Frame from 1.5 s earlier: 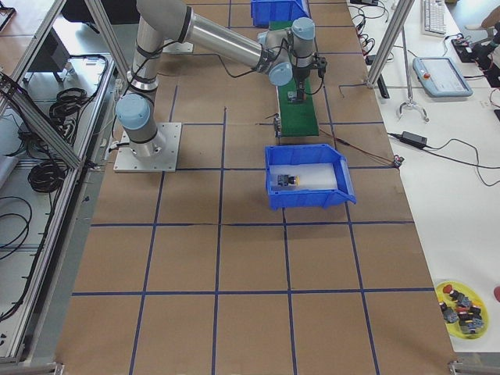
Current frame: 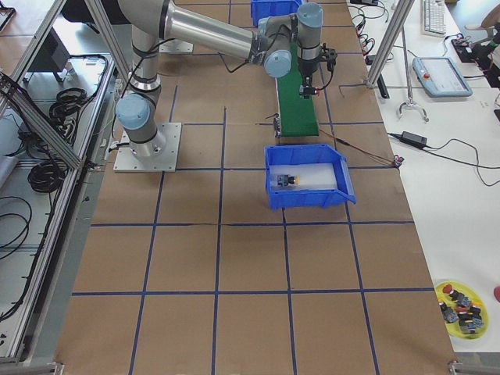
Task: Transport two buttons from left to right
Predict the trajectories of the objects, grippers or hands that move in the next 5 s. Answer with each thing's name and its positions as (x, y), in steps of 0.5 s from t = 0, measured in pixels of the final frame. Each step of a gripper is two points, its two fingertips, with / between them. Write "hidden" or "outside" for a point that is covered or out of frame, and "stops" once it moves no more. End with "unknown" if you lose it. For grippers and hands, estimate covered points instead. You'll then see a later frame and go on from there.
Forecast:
red-capped push button: (309, 91) (317, 124) (325, 156) (325, 172) (320, 178) stops
robot's right gripper: (307, 92)/(307, 99) (317, 125)/(320, 133) (322, 159)/(325, 168) (320, 174)/(323, 182) (315, 178)/(317, 186) (316, 173)/(320, 186) (316, 165)/(322, 185) (314, 139)/(320, 159) (311, 86)/(313, 103) (296, 52)/(299, 66) (281, 43)/(283, 56)

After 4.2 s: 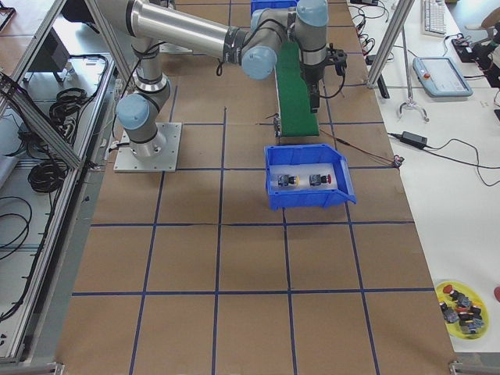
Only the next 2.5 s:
robot's right gripper: (307, 69)/(309, 85) (290, 46)/(293, 60) (276, 42)/(277, 56) (269, 44)/(269, 58) stops

